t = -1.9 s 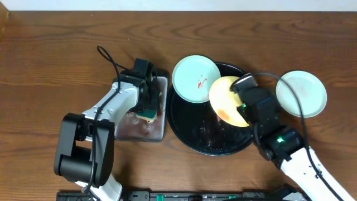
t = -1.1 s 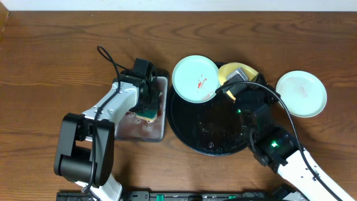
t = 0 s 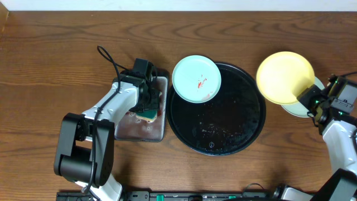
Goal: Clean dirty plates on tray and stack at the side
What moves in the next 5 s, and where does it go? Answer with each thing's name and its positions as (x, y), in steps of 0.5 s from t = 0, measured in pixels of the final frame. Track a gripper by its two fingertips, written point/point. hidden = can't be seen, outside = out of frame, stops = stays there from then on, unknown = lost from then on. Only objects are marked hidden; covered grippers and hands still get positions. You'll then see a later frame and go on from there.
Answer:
yellow plate: (285, 78) (254, 81) (244, 74) (256, 79) (275, 86) (299, 88) (290, 77) (284, 75) stops
mint green plate: (301, 94) (301, 94) (301, 94) (301, 94) (301, 94) (299, 92) (288, 80) hidden hidden hidden hidden
robot's right gripper: (307, 93)/(307, 93) (281, 75)/(281, 75) (268, 66)/(268, 66) (266, 68)/(266, 68) (303, 90)/(303, 90) (320, 109)/(320, 109) (300, 82)/(307, 91) (283, 79)/(291, 84) (244, 63)/(260, 60) (219, 69)/(231, 65) (219, 75)/(222, 74)

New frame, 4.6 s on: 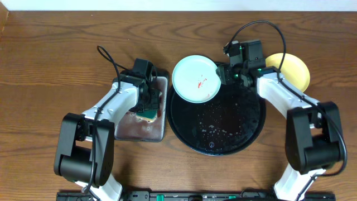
mint green plate: (196, 79) (197, 86) (206, 99) (213, 106) (212, 104) (210, 101) (213, 102) (217, 104) stops
robot's left gripper: (147, 101)/(160, 101) (147, 101)/(160, 101) (147, 101)/(160, 101) (147, 101)/(160, 101) (147, 101)/(160, 101) (147, 102)/(160, 101) (147, 102)/(160, 101) (147, 101)/(160, 101) (152, 101)/(156, 101) (149, 100)/(159, 100) (152, 100)/(153, 100)
robot's right gripper: (218, 71)/(229, 68) (219, 75)/(219, 75) (234, 97)/(236, 97) (227, 76)/(237, 73) (215, 91)/(223, 84) (224, 89)/(224, 89) (241, 106)/(241, 106) stops

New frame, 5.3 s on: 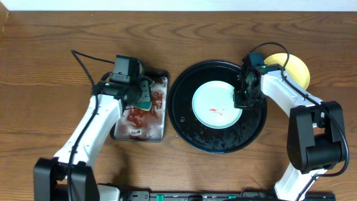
mint green plate: (217, 104) (217, 104) (217, 104) (217, 104) (217, 104) (217, 104) (217, 104) (217, 105) (215, 106) (211, 110) (210, 110)
green and yellow sponge: (144, 95) (144, 89) (143, 89) (144, 89) (144, 89) (145, 90) (148, 93) (155, 104) (182, 98) (208, 103) (202, 102)
robot's left gripper: (147, 88)/(148, 87) (147, 83)/(148, 83) (143, 85)/(143, 85) (143, 85)/(144, 85) (143, 85)/(144, 85) (143, 85)/(144, 85) (144, 85)/(145, 85) (151, 98)/(152, 98) (188, 91)/(189, 92) (217, 102)/(219, 102) (205, 109)/(206, 109)
robot's right gripper: (242, 107)/(242, 107) (242, 107)/(242, 107) (242, 107)/(242, 107) (242, 107)/(242, 107) (242, 106)/(242, 106) (242, 106)/(242, 106) (242, 106)/(242, 106) (242, 106)/(242, 106) (239, 107)/(239, 107) (235, 108)/(235, 108) (233, 109)/(233, 109)

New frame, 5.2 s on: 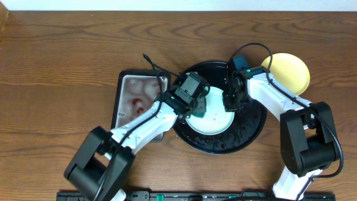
mint green plate: (209, 111) (208, 111) (207, 111) (206, 112) (206, 112) (206, 112) (208, 107) (214, 95) (225, 89) (226, 78) (227, 74)
green and yellow sponge: (200, 102) (202, 103) (204, 105) (206, 107) (204, 108) (184, 102) (165, 101) (148, 102) stops
robot's left gripper: (203, 101)/(204, 101) (223, 107)/(224, 107) (204, 107)/(205, 107) (209, 103)/(211, 103) (210, 110)/(211, 110) (191, 94)/(192, 94) (162, 94)/(163, 94) (152, 95)/(154, 95) (153, 97)/(155, 97) (144, 99)/(157, 98) (141, 93)/(161, 92)
robot's right gripper: (233, 109)/(233, 109) (233, 109)/(233, 109) (230, 110)/(230, 110) (230, 110)/(230, 110) (230, 110)/(230, 110) (229, 110)/(232, 110) (228, 107)/(228, 107) (237, 88)/(237, 88) (247, 78)/(247, 78) (243, 72)/(243, 72) (246, 68)/(246, 68)

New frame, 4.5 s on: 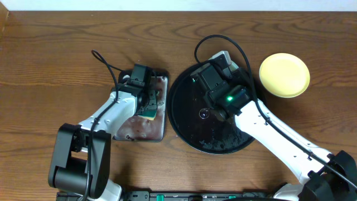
mint green plate: (226, 78) (227, 74) (229, 72) (228, 67) (261, 64) (282, 69) (284, 73) stops
robot's left gripper: (144, 99)/(157, 98) (141, 93)/(161, 92) (139, 98)/(159, 97) (139, 98)/(159, 97) (139, 98)/(159, 97) (139, 98)/(159, 97) (139, 98)/(159, 97) (124, 112)/(145, 107) (118, 117)/(140, 115) (109, 119)/(133, 118) (109, 119)/(133, 118)
robot's right gripper: (243, 72)/(243, 72) (246, 68)/(246, 68) (246, 67)/(246, 67) (245, 64)/(245, 64) (287, 71)/(287, 71) (303, 85)/(303, 85) (284, 73)/(297, 85) (243, 98)/(267, 102) (247, 100)/(276, 97) (259, 123)/(291, 121) (259, 130)/(290, 129)

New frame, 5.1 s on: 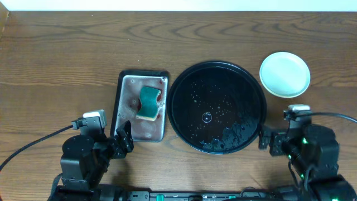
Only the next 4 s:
robot's left gripper: (109, 119)/(133, 118) (109, 119)/(133, 119) (109, 119)/(133, 119) (109, 119)/(134, 119) (109, 120)/(134, 119) (105, 114)/(129, 116) (107, 107)/(132, 111) stops
robot's right gripper: (260, 124)/(291, 122) (265, 109)/(297, 106) (257, 116)/(287, 113) stops

